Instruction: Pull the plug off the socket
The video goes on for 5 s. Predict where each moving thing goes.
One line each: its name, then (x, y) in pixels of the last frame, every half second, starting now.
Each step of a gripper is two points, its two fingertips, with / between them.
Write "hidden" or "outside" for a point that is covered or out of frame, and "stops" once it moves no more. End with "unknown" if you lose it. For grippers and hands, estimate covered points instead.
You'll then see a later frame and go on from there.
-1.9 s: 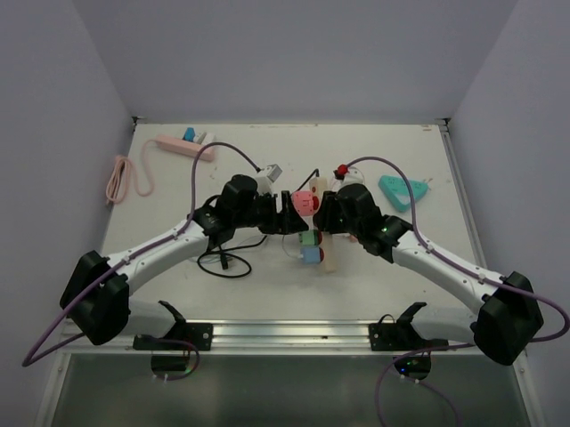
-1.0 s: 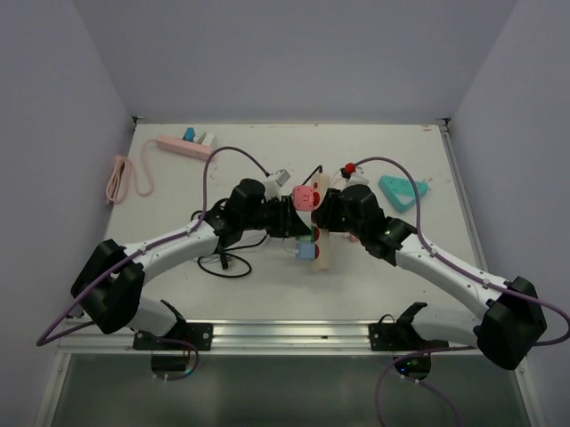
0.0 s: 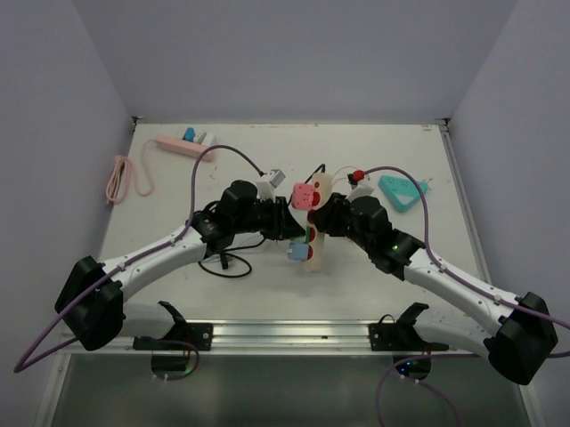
beige power strip with red sockets: (316, 223) (314, 222) (313, 222) (354, 238) (350, 229) (334, 220) (331, 219) (330, 218) stops
pink square adapter: (303, 197) (301, 194) (300, 194) (342, 214) (336, 204) (320, 194) (318, 192) (316, 191) stops
light green plug: (300, 235) (297, 233) (295, 232) (340, 247) (333, 238) (317, 230) (314, 229) (313, 227) stops
light blue plug: (298, 251) (294, 249) (292, 248) (338, 263) (332, 254) (316, 246) (313, 245) (311, 244) stops
robot's left gripper: (297, 230)/(303, 231) (293, 227)/(299, 228) (291, 227)/(297, 228) (275, 220)/(275, 220) (283, 221)/(300, 224) (302, 225)/(317, 228) (291, 213)/(313, 218) (298, 204)/(318, 210) (305, 217)/(321, 220) (308, 225)/(319, 226) (312, 226)/(318, 226)
robot's right gripper: (315, 214)/(324, 214) (312, 212)/(321, 213) (312, 212)/(321, 213) (363, 233)/(373, 235) (344, 220)/(354, 221) (327, 210)/(336, 212) (326, 209)/(335, 211) (323, 208)/(332, 210) stops

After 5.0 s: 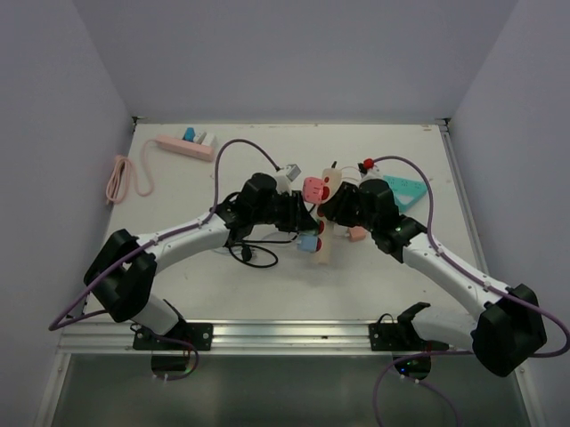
beige power strip with red sockets: (326, 216) (322, 221) (318, 220) (317, 219) (316, 219) (320, 219) (357, 235) (350, 230) (346, 231) (343, 226) (337, 217)
pink square adapter: (313, 189) (309, 195) (306, 193) (305, 192) (304, 192) (307, 192) (342, 210) (335, 204) (332, 206) (329, 201) (324, 190)
light green plug: (309, 226) (305, 231) (303, 230) (301, 229) (299, 229) (293, 224) (275, 210) (282, 220) (289, 219) stops
light blue plug: (307, 243) (304, 248) (300, 246) (299, 246) (297, 246) (300, 245) (340, 259) (332, 255) (327, 258) (324, 253) (317, 243)
robot's left gripper: (312, 226)/(318, 227) (308, 230)/(314, 230) (305, 228)/(311, 229) (304, 227)/(310, 228) (302, 226)/(308, 227) (293, 222)/(299, 223) (274, 208)/(280, 209) (282, 219)/(288, 219) (285, 206)/(302, 204) (274, 206)/(294, 211) (288, 234)/(307, 239)
robot's right gripper: (321, 207)/(329, 209) (312, 204)/(328, 210) (309, 213)/(323, 219) (306, 216)/(314, 218) (308, 214)/(317, 216) (308, 211)/(317, 212) (352, 230)/(363, 232) (341, 225)/(351, 226) (335, 228)/(345, 229) (332, 220)/(341, 221) (327, 209)/(336, 211)

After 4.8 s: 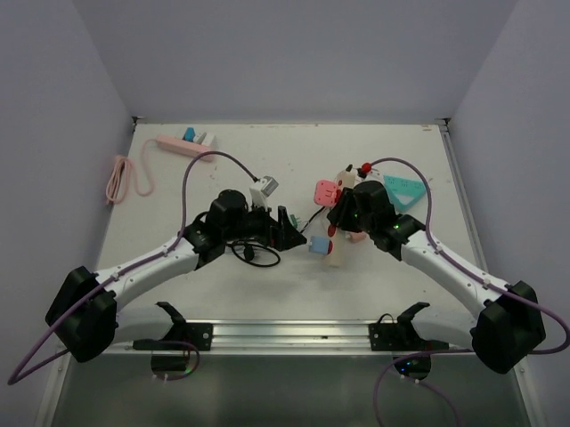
beige power strip with red sockets: (338, 219) (333, 213) (330, 213) (328, 211) (326, 210) (325, 211) (362, 234) (351, 217) (339, 219) (318, 224) (306, 225)
pink square adapter: (325, 193) (323, 185) (322, 183) (321, 182) (319, 181) (318, 181) (355, 205) (334, 192) (320, 196) (297, 203) (284, 206)
light blue plug: (320, 246) (313, 238) (308, 236) (305, 235) (304, 233) (302, 234) (275, 214) (280, 235) (285, 243) stops
robot's left gripper: (287, 231)/(305, 239) (299, 235)/(318, 240) (310, 234)/(315, 235) (306, 229)/(312, 231) (303, 226)/(309, 228) (301, 228)/(307, 230) (272, 203)/(278, 204) (282, 233)/(288, 233) (274, 234)/(293, 235) (268, 205)/(289, 206) (276, 204)/(292, 203)
robot's right gripper: (329, 215)/(339, 217) (323, 204)/(332, 207) (320, 207)/(329, 211) (310, 212)/(327, 222) (309, 218)/(315, 222) (312, 220)/(319, 223) (357, 248)/(366, 252) (336, 227)/(345, 228) (326, 233)/(335, 232) (308, 240)/(316, 238) (295, 241)/(303, 238)

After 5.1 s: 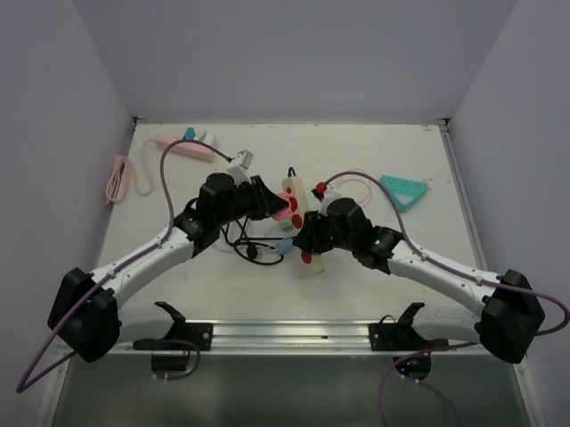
beige power strip with red sockets: (304, 225) (299, 225) (296, 226) (301, 234) (342, 235) (337, 234) (318, 233) (300, 232) (257, 236) (231, 250) (227, 254)
pink square adapter: (281, 206) (279, 206) (279, 208) (281, 213) (276, 207) hidden hidden hidden hidden (312, 214) hidden
robot's left gripper: (283, 203)/(287, 203) (283, 203)/(287, 203) (284, 205)/(287, 205) (283, 210)/(287, 210) (275, 199)/(278, 200) (290, 214)/(293, 214) (288, 210)/(303, 209) (260, 188)/(284, 185) (189, 198)/(217, 186) (170, 206)/(199, 193) (185, 188)/(214, 175)
robot's right gripper: (294, 241)/(302, 239) (285, 232)/(302, 228) (288, 225)/(296, 224) (295, 230)/(304, 229) (345, 232)/(355, 234) (327, 220)/(335, 219) (322, 225)/(330, 223) (296, 233)/(303, 229) (242, 239)/(248, 233) (219, 251)/(229, 244) (236, 221)/(262, 205)

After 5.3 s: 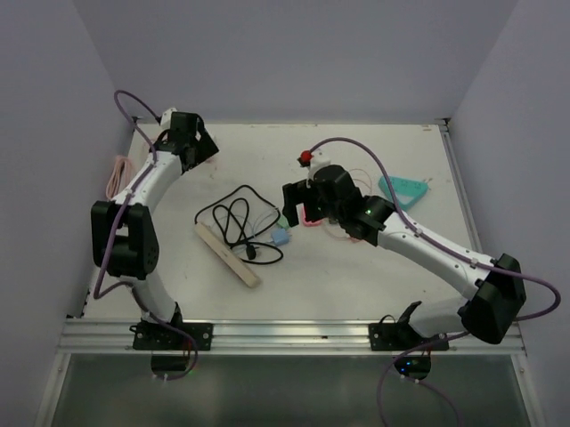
beige power strip with red sockets: (227, 254) (227, 254) (227, 254) (227, 254) (227, 254) (228, 252) (279, 230) (307, 225) (320, 227) stops
pink square adapter: (312, 214) (312, 214) (312, 214) hidden hidden (312, 214) (332, 199) (348, 192) (359, 189) hidden hidden
light green plug: (283, 221) (283, 221) (283, 221) (283, 221) hidden (287, 217) (313, 202) hidden hidden hidden hidden
pink power strip: (185, 148) (185, 148) (185, 151) (182, 156) (184, 172) (184, 176) (186, 178) (203, 199) (222, 223) stops
bright blue adapter: hidden hidden (188, 138) (187, 143) (193, 159) (194, 164) (195, 164) (213, 187) (233, 212) stops
small white charger: hidden (199, 138) (198, 141) (196, 148) (199, 167) (200, 172) (201, 172) (218, 197) (237, 224) stops
large white charger: (209, 141) (209, 141) (208, 145) (205, 154) (207, 175) (208, 181) (208, 182) (225, 207) (243, 234) stops
white plug adapter: hidden hidden hidden hidden (188, 157) (188, 157) (189, 157) (207, 178) (229, 202) stops
teal triangular power strip: (402, 191) (402, 191) (402, 191) (402, 191) (402, 191) (402, 191) (402, 191) (408, 191) (414, 191) stops
dark green cube adapter: hidden hidden hidden hidden (338, 210) (338, 210) (354, 207) (372, 207) (387, 208) stops
robot's left gripper: (186, 167)/(211, 152) (175, 157)/(192, 141) (179, 156)/(190, 143) (178, 160)/(184, 154) (181, 179)/(187, 173) (180, 181)/(187, 175) (180, 183)/(188, 176) (193, 195)/(203, 188) (207, 234)/(225, 223) (198, 199)/(221, 185) (205, 204)/(227, 193)
robot's right gripper: (283, 212)/(311, 199) (291, 234)/(317, 221) (291, 235)/(317, 221) (290, 238)/(315, 223) (254, 249)/(274, 230) (225, 265)/(238, 250) (272, 241)/(280, 237) (320, 232)/(329, 230) (310, 219)/(330, 214) (306, 218)/(330, 211) (309, 226)/(333, 218)

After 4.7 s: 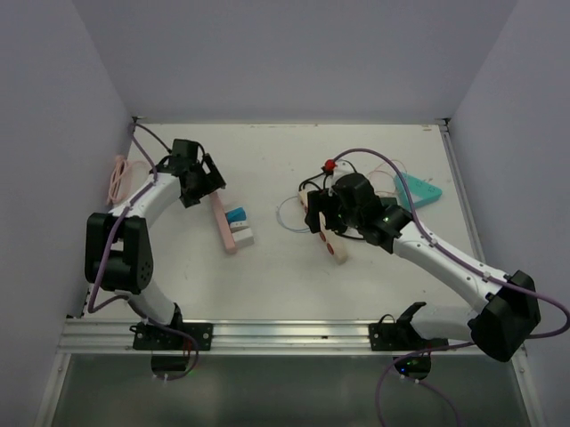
bright blue adapter: (235, 215) (235, 216) (233, 221) (239, 219) (246, 227) (246, 233) (243, 234) (239, 235) (229, 235) (234, 235) (239, 238)
small white charger: (239, 226) (238, 227) (237, 232) (240, 235) (244, 241) (244, 246) (241, 248) (238, 249) (228, 250) (234, 250) (238, 253)
large white charger: (243, 238) (243, 239) (241, 244) (245, 245) (247, 251) (247, 255) (244, 257) (241, 258) (229, 259) (235, 259) (240, 262)
white plug adapter: (232, 205) (231, 205) (231, 210) (239, 208) (246, 214) (248, 218) (254, 224) (259, 230) (273, 232) hidden hidden
robot's left gripper: (200, 201)/(223, 187) (209, 213)/(228, 205) (215, 213)/(222, 210) (224, 200)/(231, 198) (235, 197)/(242, 198) (238, 201)/(244, 203) (237, 202)/(244, 205) (239, 207)/(246, 210) (212, 207)/(220, 208) (219, 205)/(227, 206) (225, 208)/(233, 209)
robot's right gripper: (306, 220)/(331, 212) (308, 229)/(332, 221) (304, 231)/(327, 224) (276, 231)/(299, 225) (253, 219)/(278, 213) (236, 226)/(260, 218) (242, 230)/(257, 224) (250, 237)/(264, 228) (280, 238)/(295, 229) (333, 213)/(351, 211) (326, 216)/(350, 214)

